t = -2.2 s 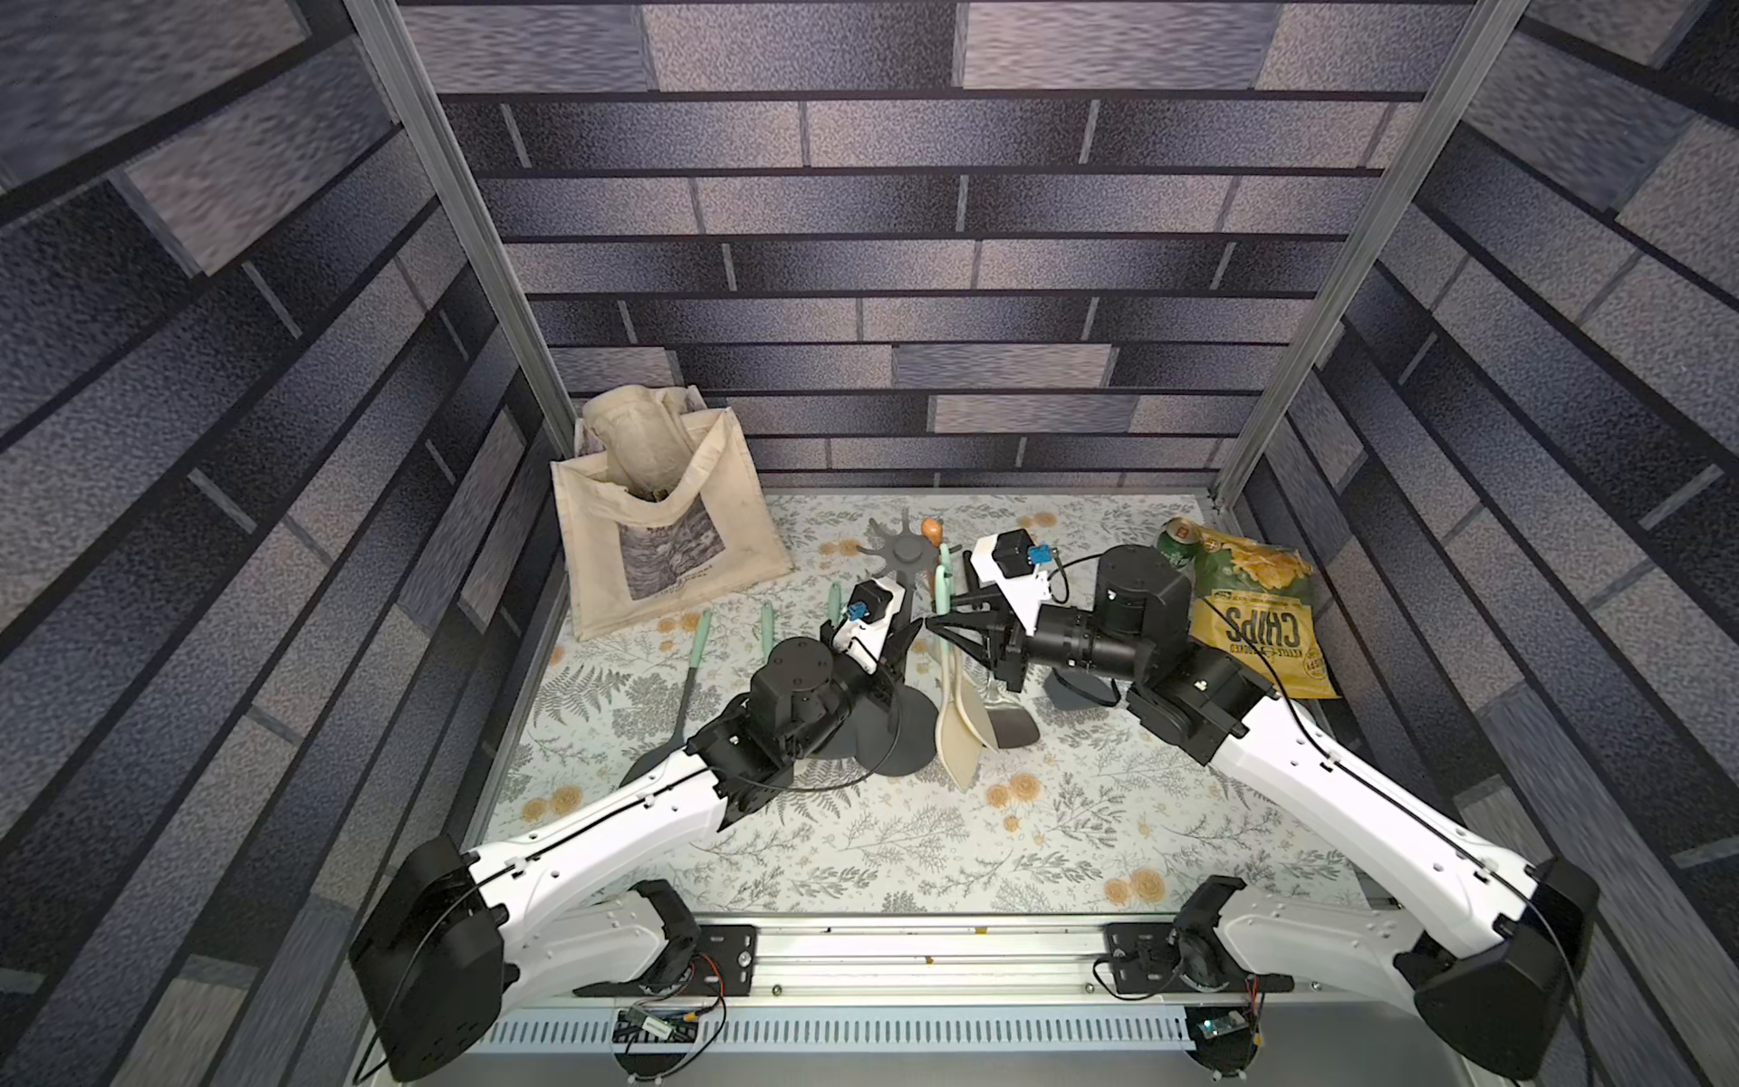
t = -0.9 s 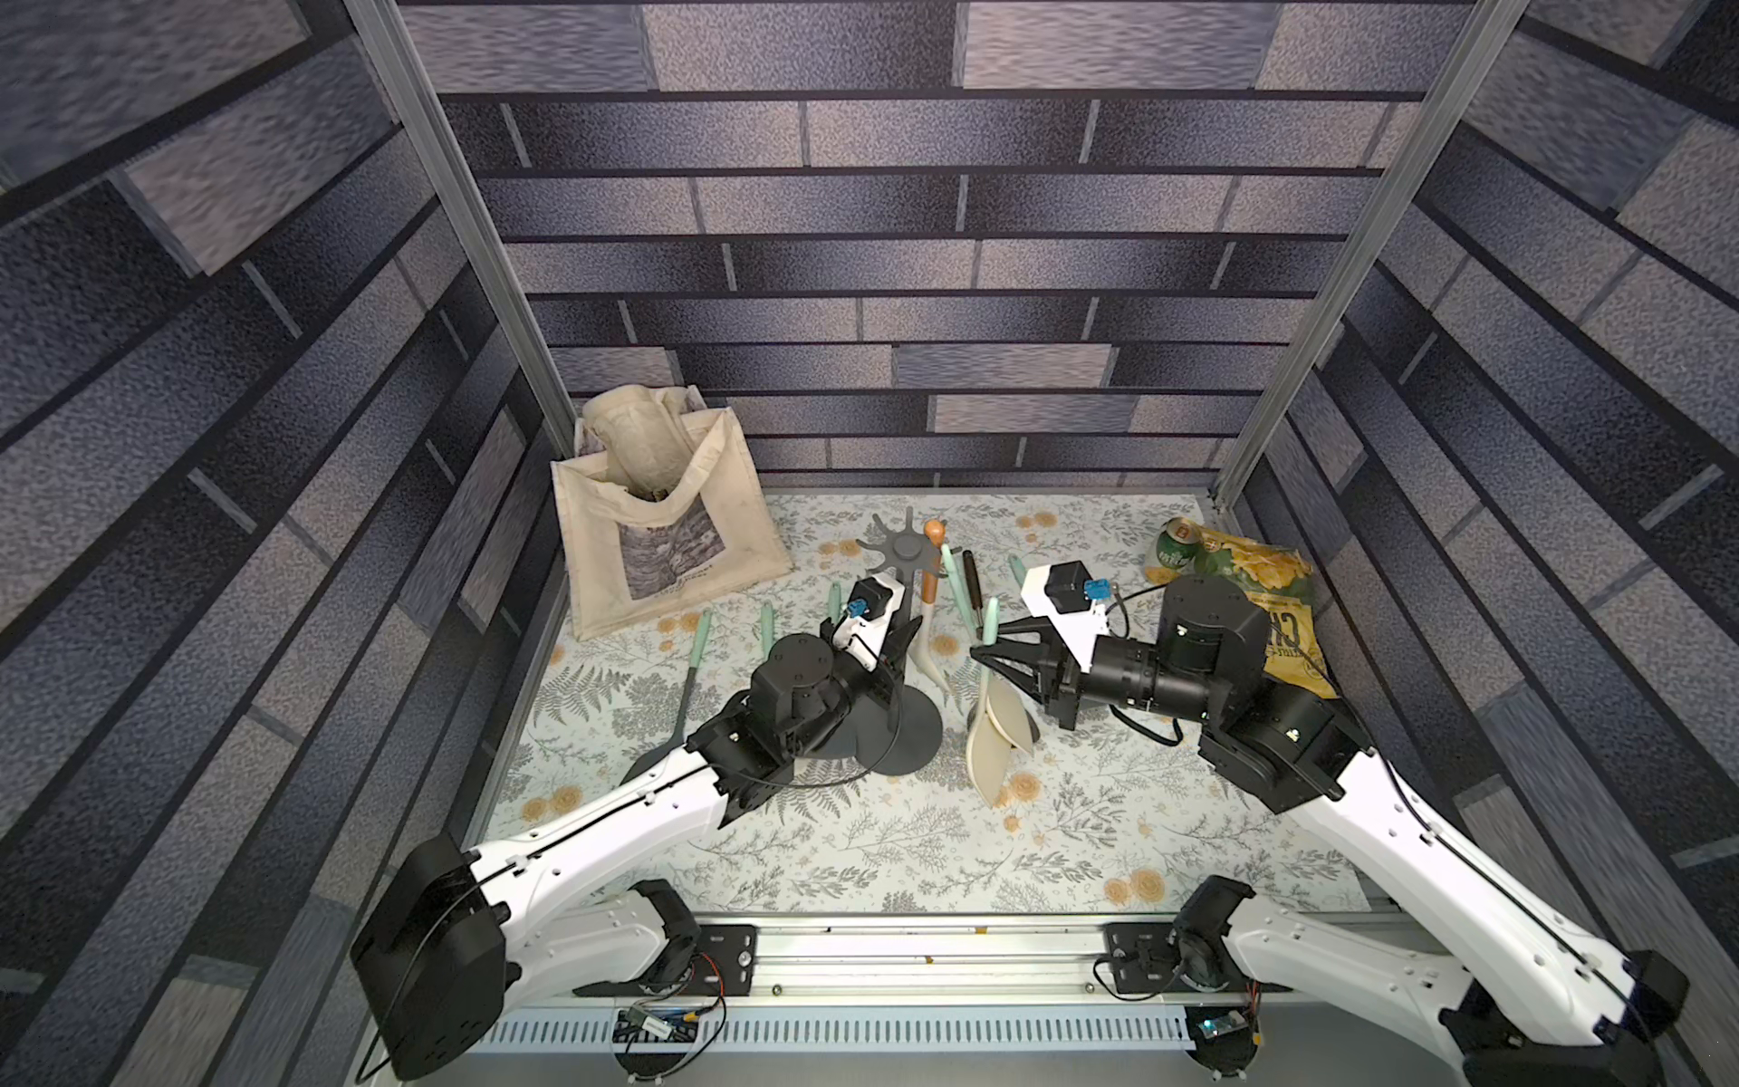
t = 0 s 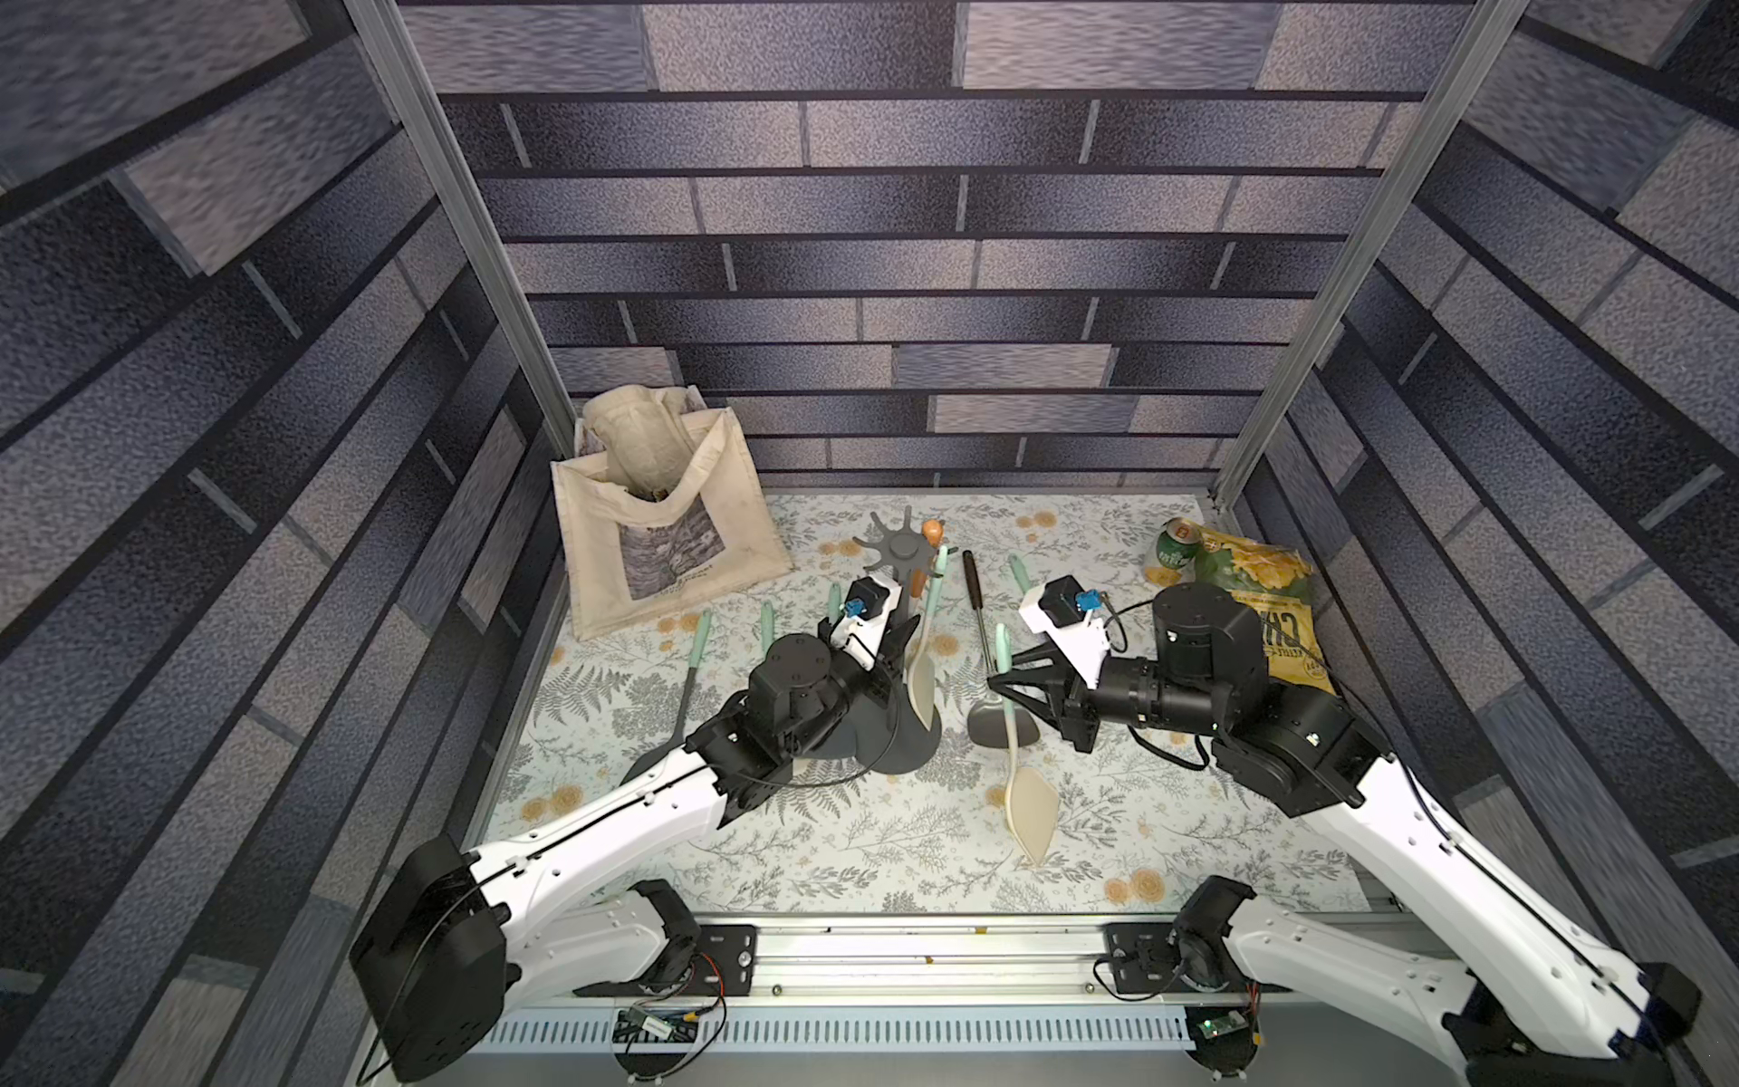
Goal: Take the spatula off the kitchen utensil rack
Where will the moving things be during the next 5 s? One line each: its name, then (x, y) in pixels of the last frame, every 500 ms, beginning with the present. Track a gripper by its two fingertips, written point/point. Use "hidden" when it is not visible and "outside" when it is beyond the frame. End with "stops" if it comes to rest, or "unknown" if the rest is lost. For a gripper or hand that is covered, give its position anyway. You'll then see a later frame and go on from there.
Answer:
cream spatula with mint handle: (1022, 766) (1078, 689) (1110, 648) (1127, 632) (1127, 628) (1118, 634) (1112, 639) stops
robot's right gripper: (989, 681)/(994, 670) (1022, 593)/(1031, 586) (1085, 520)/(1095, 516) (1096, 526)/(1105, 522) (1084, 537)/(1093, 534) (1079, 542)/(1087, 540) (1074, 558)/(1082, 557) (1069, 569)/(1077, 569) (1066, 569)/(1083, 569) (1064, 516)/(1079, 515) (1037, 551)/(1049, 541)

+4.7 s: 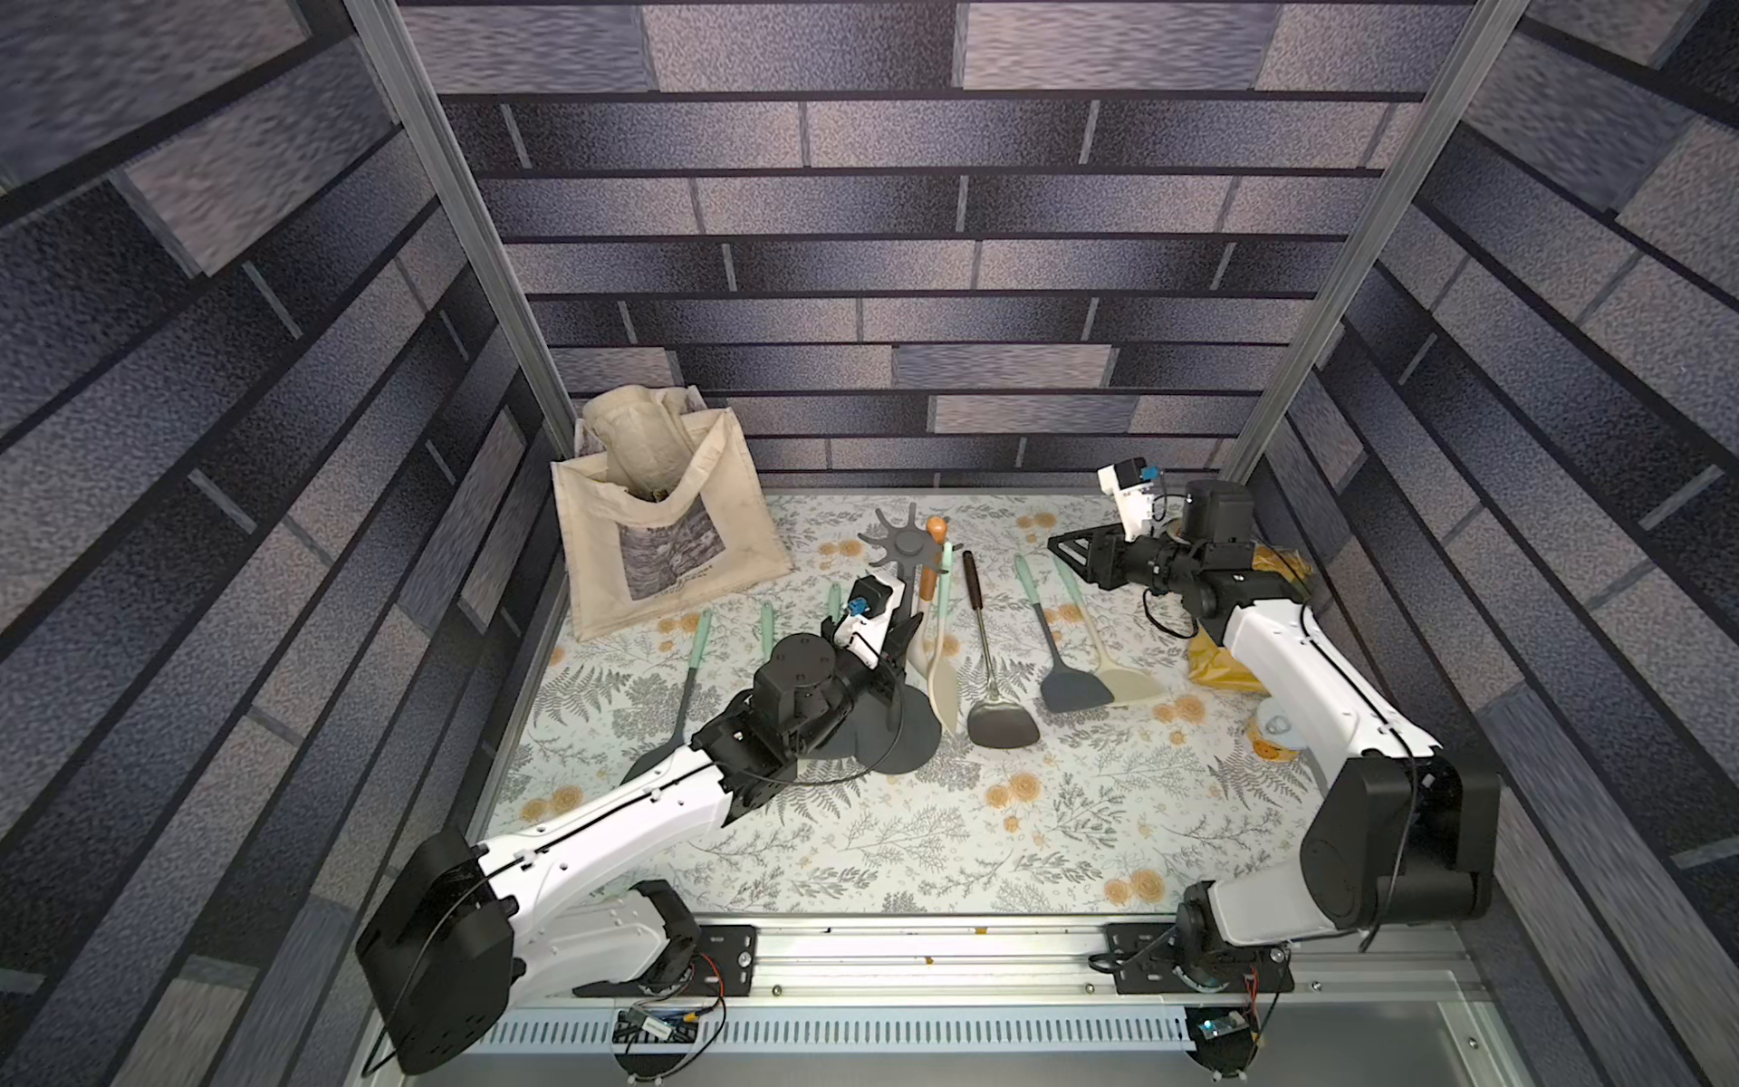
cream spatula with mint handle: (943, 655) (943, 655) (943, 655) (943, 655) (943, 655) (948, 660) (961, 671) (973, 683) (1000, 693) (1041, 678) (1088, 628)
robot's right gripper: (1048, 541)/(1062, 537) (1027, 565)/(1040, 550) (999, 594)/(1007, 575) (966, 617)/(972, 598) (941, 609)/(946, 588) (922, 608)/(924, 595) (929, 612)/(931, 603) (956, 617)/(958, 607) (985, 629)/(989, 618) (1015, 615)/(1021, 606) (1080, 522)/(1090, 517)

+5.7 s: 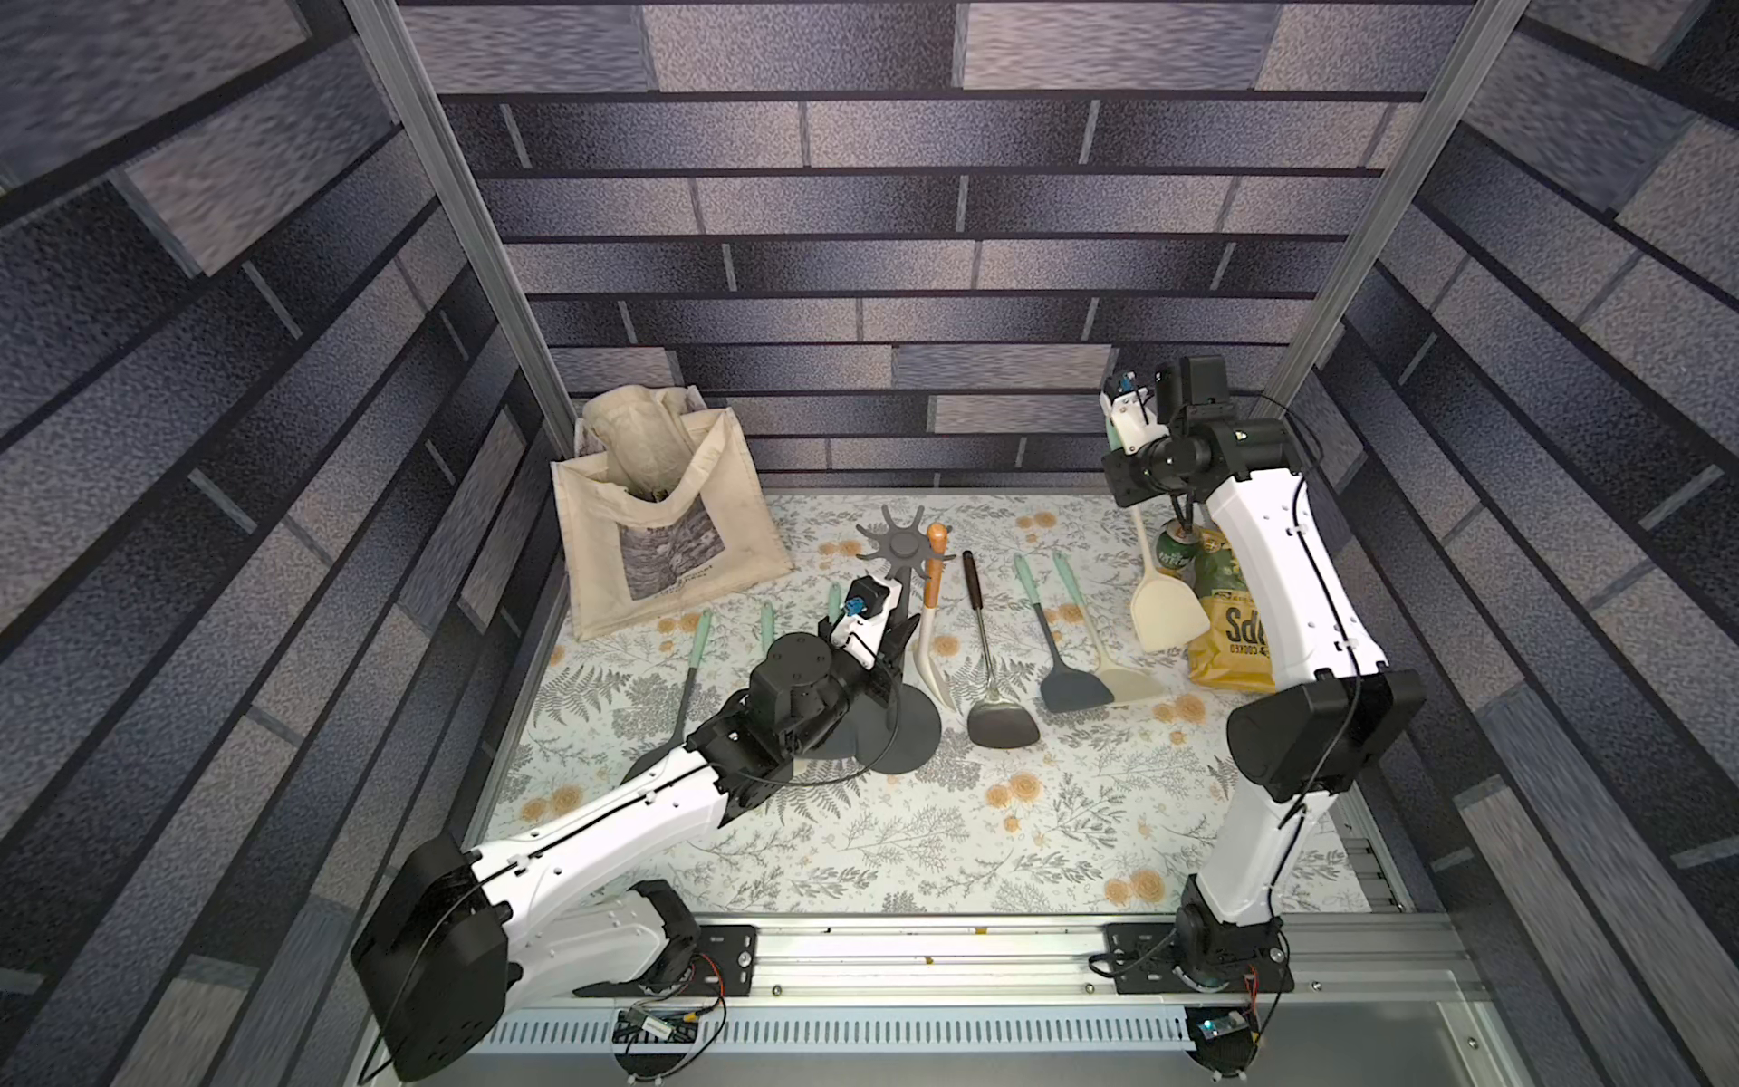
cream spatula with mint handle: (1155, 557) (1153, 577) (1152, 598) (1147, 614) (1139, 625) (1132, 630) (1126, 634) (1120, 639) stops
robot's right gripper: (1121, 472)/(1131, 468) (1116, 500)/(1125, 496) (1116, 524)/(1124, 521) (1112, 542)/(1120, 539) (1103, 558)/(1110, 557) (1092, 569)/(1099, 569) (1072, 570)/(1079, 570) (1091, 553)/(1099, 553) (1088, 571)/(1099, 572) (1081, 552)/(1103, 553) (1022, 565)/(1035, 552)

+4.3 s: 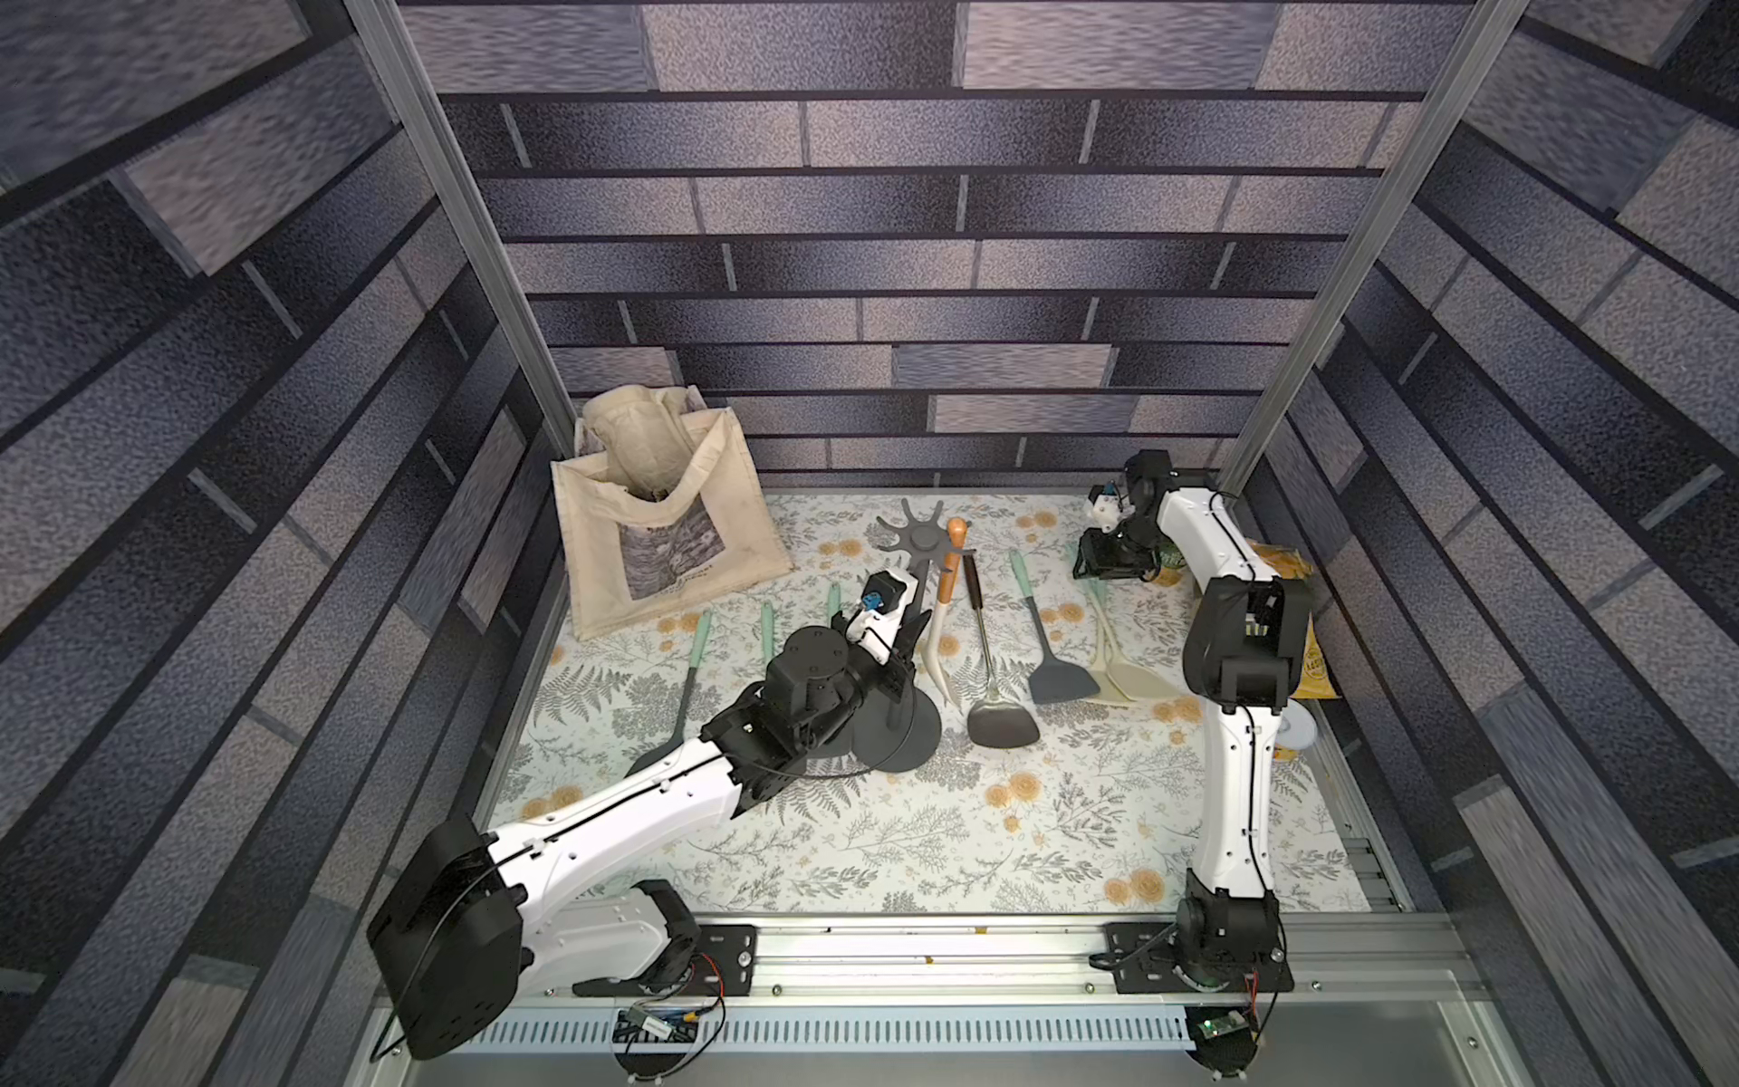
cream spatula with orange wooden handle: (940, 614) (940, 614) (940, 614) (940, 614) (940, 614) (943, 617) (956, 624) (980, 624) (982, 609) (959, 595) (940, 586)
robot's right gripper: (1079, 572)/(1102, 573) (1064, 533)/(1080, 526) (989, 575)/(999, 555) (961, 585)/(970, 561) (939, 583)/(947, 557) (925, 578)/(927, 567) (938, 579)/(942, 567) (957, 568)/(963, 557) (959, 499)/(969, 493) (928, 459)/(940, 456) (912, 494)/(922, 492)

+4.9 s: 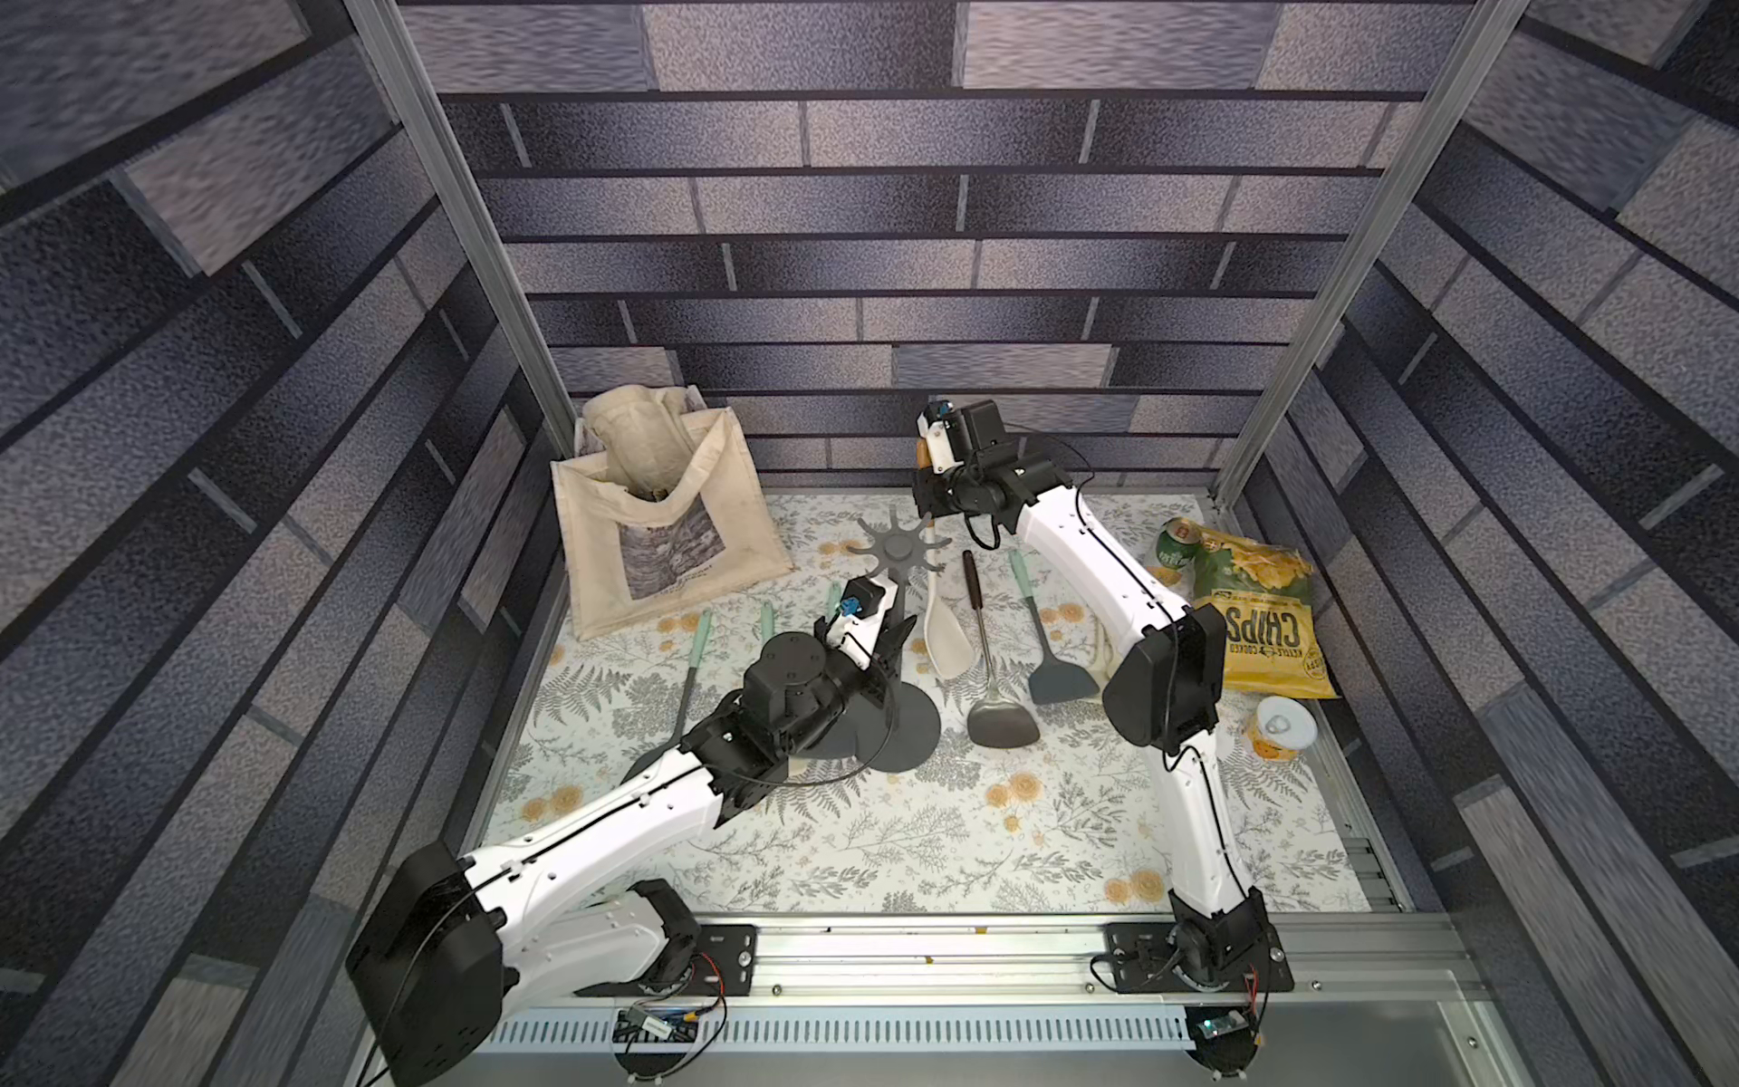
cream spatula with orange wooden handle: (940, 584) (937, 592) (943, 606) (940, 616) (940, 617) (928, 621) stops
robot's left gripper: (900, 611)/(913, 620) (893, 622)/(913, 637) (870, 620)/(923, 659) (854, 631)/(917, 679) (805, 633)/(875, 670) (750, 623)/(826, 647) (680, 619)/(758, 624) (628, 653)/(699, 638) (655, 649)/(719, 639) stops
robot's right gripper: (914, 488)/(924, 487) (909, 499)/(919, 498) (913, 520)/(923, 520) (910, 545)/(919, 545) (906, 544)/(916, 544) (903, 542)/(924, 543) (969, 496)/(1027, 495) (1070, 614)/(1133, 616) (1100, 594)/(1163, 602) (1103, 599)/(1167, 606) (1110, 605)/(1176, 611)

